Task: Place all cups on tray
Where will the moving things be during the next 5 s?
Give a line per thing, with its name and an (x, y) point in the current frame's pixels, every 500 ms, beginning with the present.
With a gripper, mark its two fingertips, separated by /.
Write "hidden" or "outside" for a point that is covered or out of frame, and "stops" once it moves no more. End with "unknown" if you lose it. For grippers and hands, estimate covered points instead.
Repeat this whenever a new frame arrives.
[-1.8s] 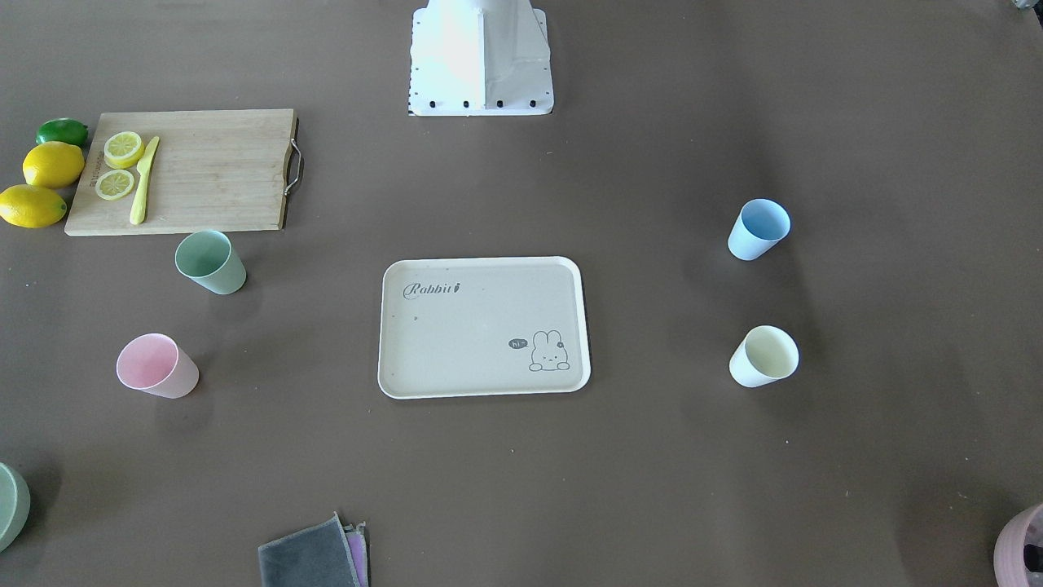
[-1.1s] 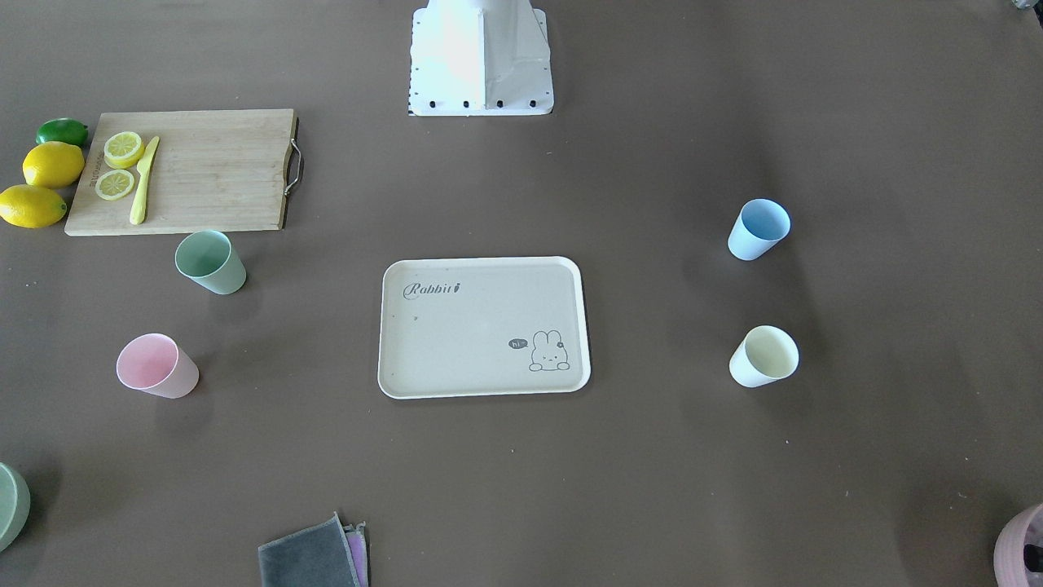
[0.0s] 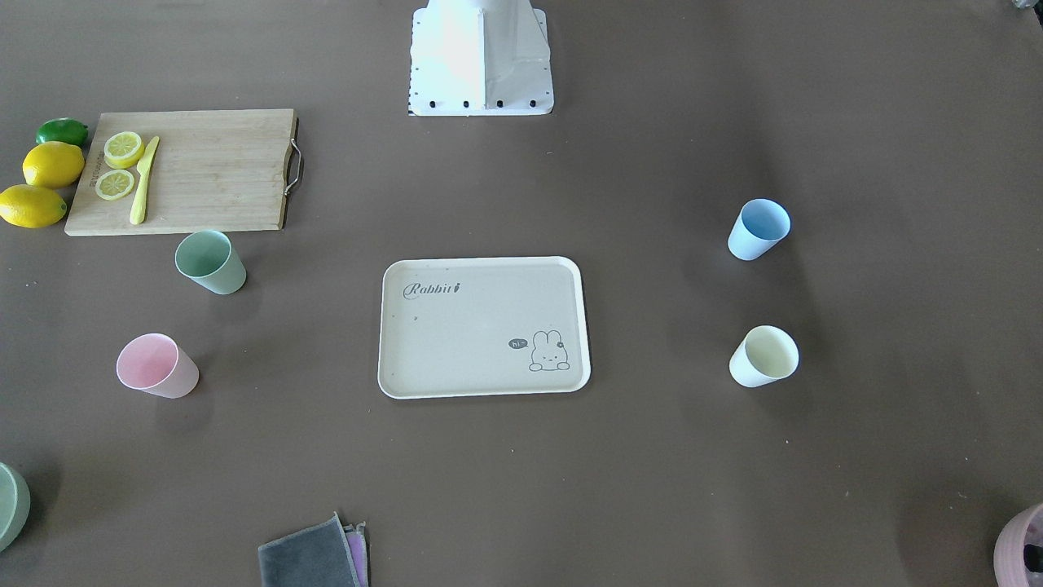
blue cup: (758, 230) (758, 230) (758, 230) (758, 230) (758, 230) (758, 230) (758, 230) (758, 230) (756, 228) (749, 220) (704, 224)
robot's left gripper: outside outside outside/(1014, 232) (949, 208)/(900, 213) (854, 194)/(807, 199) (830, 211)/(781, 214) (815, 223)/(767, 226) (807, 224)/(759, 227) (799, 221)/(755, 224) (768, 219)/(765, 219) (741, 215)/(740, 215)

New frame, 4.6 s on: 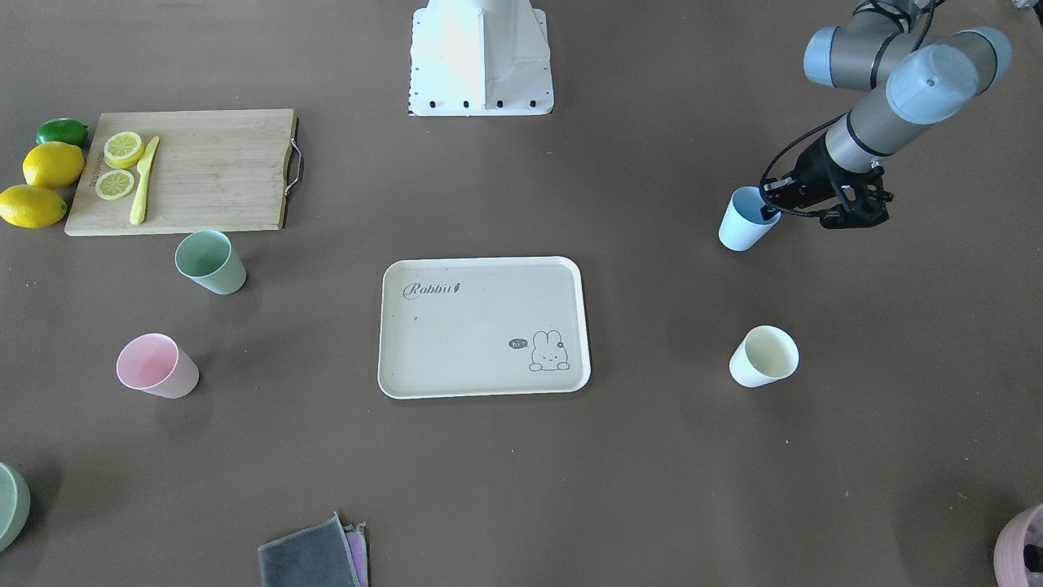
blue cup: (748, 218) (698, 225) (646, 236) (592, 255) (558, 268) (547, 279) stops
robot's left gripper: (765, 217)/(764, 217) (734, 217)/(732, 217) (657, 230)/(656, 231) (609, 249)/(608, 249) (570, 260)/(568, 261) (563, 273)/(561, 274) (589, 270)/(552, 281) (635, 262)/(582, 279) (658, 247)/(602, 262) (666, 244)/(610, 259) (666, 245)/(610, 260)
robot's right gripper: outside outside outside (16, 284)/outside (76, 296)/(3, 296) (99, 306)/(26, 307) (144, 308)/(74, 308) (154, 283)/(88, 282) (160, 254)/(99, 252) (196, 250)/(136, 248) (208, 249)/(149, 247)

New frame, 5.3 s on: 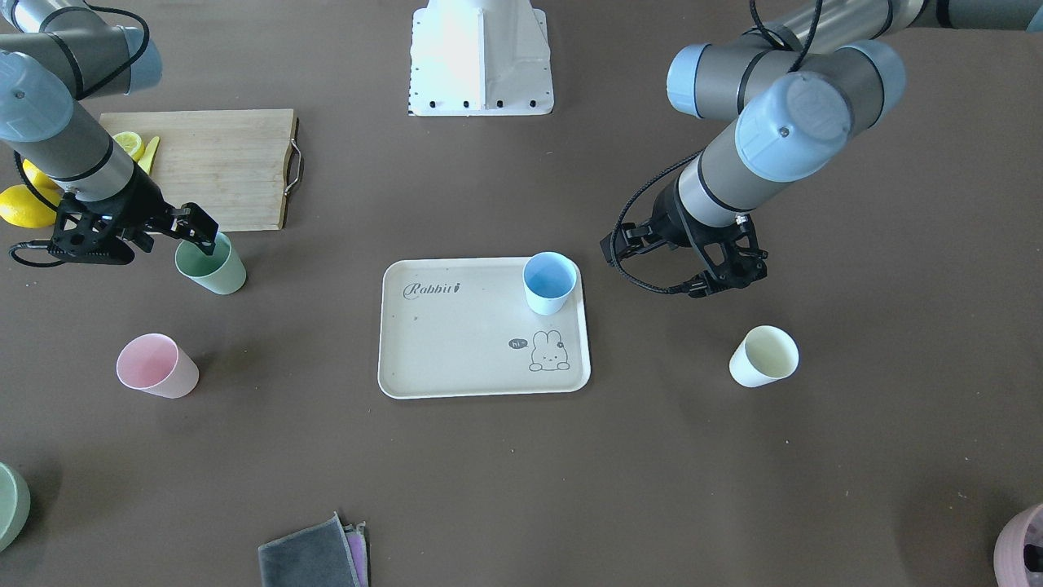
green cup: (210, 263) (225, 258) (243, 255) (319, 262) (375, 268) (403, 269) stops
robot's left gripper: (666, 245)/(610, 259) (666, 245)/(610, 259) (676, 239)/(620, 252) (723, 233)/(664, 239) (782, 230)/(724, 230) (808, 230)/(749, 230) (820, 233)/(762, 235) (870, 255)/(811, 254) (882, 297)/(823, 293) (870, 329)/(810, 323) (832, 336)/(774, 329)
robot's right gripper: (211, 250)/(153, 248) (201, 252)/(186, 252) (221, 249)/(219, 249) (300, 255)/(298, 255) (357, 264)/(355, 264) (387, 262)/(385, 262) (407, 257)/(377, 255) (387, 254)/(331, 247) (312, 271)/(253, 265) (284, 274)/(224, 271) (273, 278)/(213, 275)

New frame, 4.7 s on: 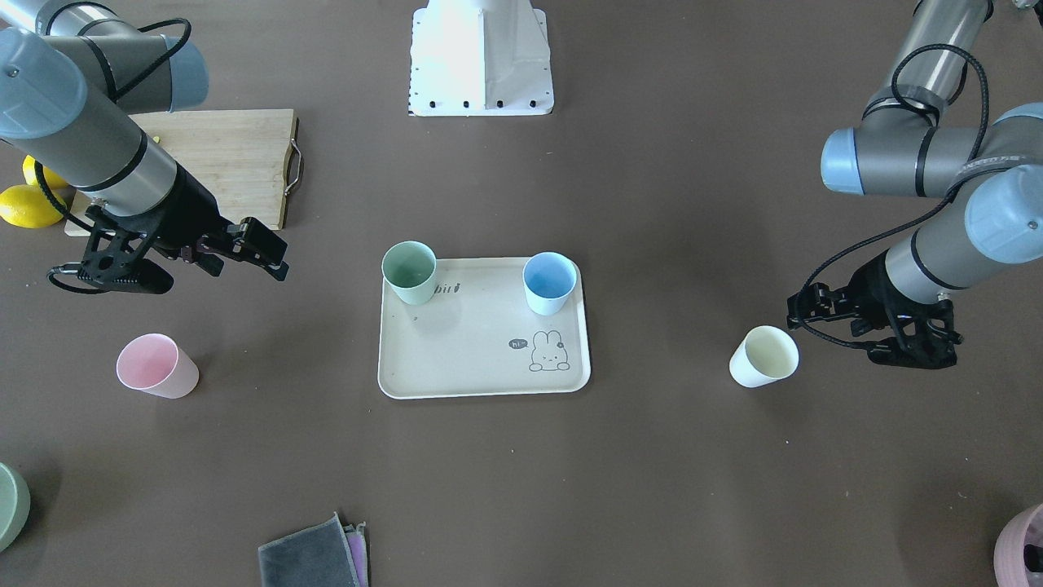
cream cup: (763, 355) (763, 355) (763, 355) (763, 354) (763, 351) (753, 339) (679, 337) (608, 333) (568, 324) (557, 327) (560, 336)
robot's left gripper: (849, 331)/(790, 325) (828, 340)/(771, 334) (826, 351)/(768, 345) (805, 355)/(780, 353) (787, 354)/(781, 353) (775, 344)/(772, 343) (715, 342)/(713, 342) (628, 332)/(626, 332) (581, 318)/(579, 319) (576, 323)/(574, 323) (581, 330)/(578, 331)
robot's right gripper: (283, 275)/(223, 271) (262, 281)/(200, 280) (248, 285)/(185, 286) (239, 287)/(176, 288) (227, 289)/(163, 291) (218, 291)/(153, 292) (175, 298)/(106, 303) (116, 314)/(40, 322) (85, 323)/(8, 331) stops

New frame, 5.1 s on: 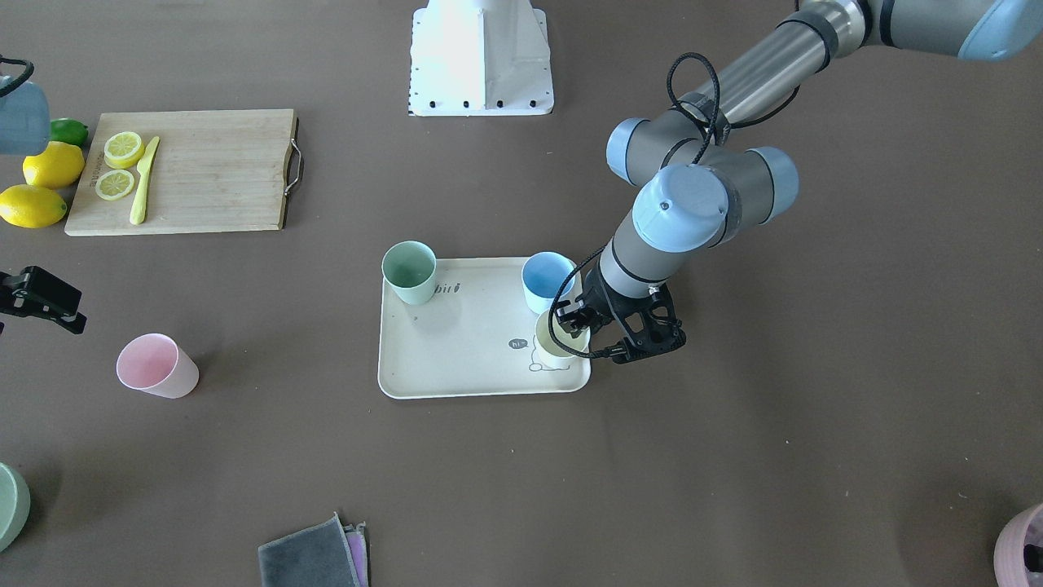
pink cup: (156, 365) (156, 365) (156, 365) (156, 365) (156, 365) (156, 365) (156, 365) (157, 365) (162, 364) (167, 363) (230, 354)
robot's left gripper: (585, 330)/(575, 332) (631, 328)/(577, 340) (693, 341)/(635, 353) (736, 344)/(676, 354) (746, 343)/(686, 351) (745, 342)/(685, 351) (744, 342)/(685, 351) (745, 342)/(685, 351) (745, 343)/(686, 351) (749, 343)/(689, 352) (773, 345)/(713, 353)
robot's right gripper: (79, 327)/(3, 334) (54, 341)/outside (61, 373)/outside (109, 372)/(38, 381) (144, 361)/(75, 370) (144, 360)/(75, 368) (150, 359)/(83, 367) (151, 360)/(91, 367) (137, 365)/(121, 367) (131, 360)/(129, 361) (192, 360)/(190, 360)

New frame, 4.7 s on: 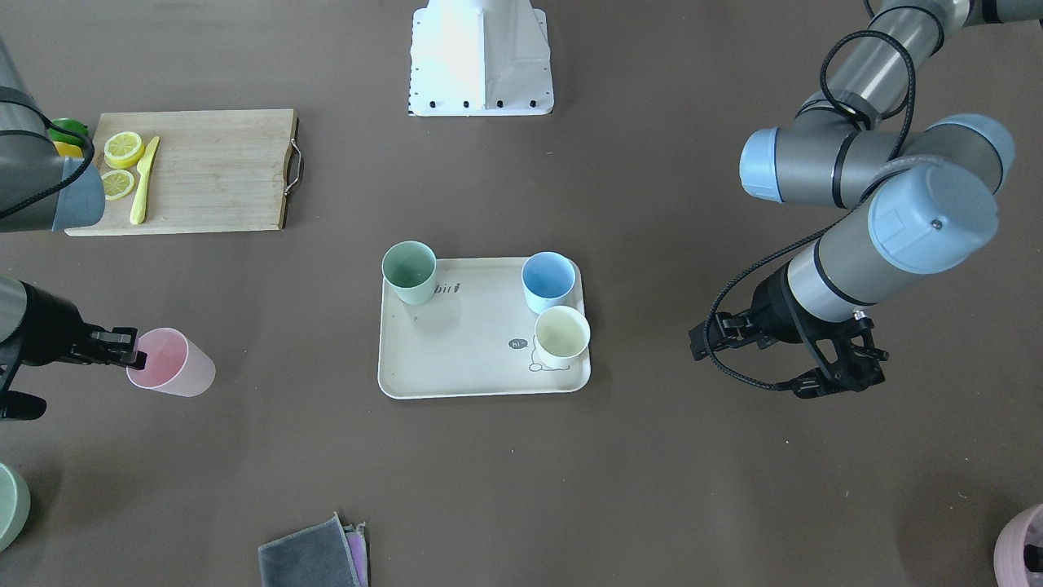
pink cup: (169, 362) (272, 348) (370, 333) (404, 322) (414, 324) (422, 326) stops
robot's left gripper: (755, 344)/(696, 353) (792, 343)/(733, 349) (815, 340)/(756, 344) (817, 341)/(759, 344) (821, 340)/(762, 343) (825, 339)/(767, 342) (854, 336)/(796, 340) (952, 326)/(893, 326) (996, 342)/(935, 342) outside/(1007, 311) outside
robot's right gripper: (145, 362)/(143, 362) (239, 354)/(237, 355) (347, 333)/(345, 333) (381, 322)/(379, 322) (395, 323)/(393, 323) (413, 324)/(379, 329) (321, 323)/(259, 330) (177, 310)/(115, 318) (113, 294)/(51, 299) outside outside

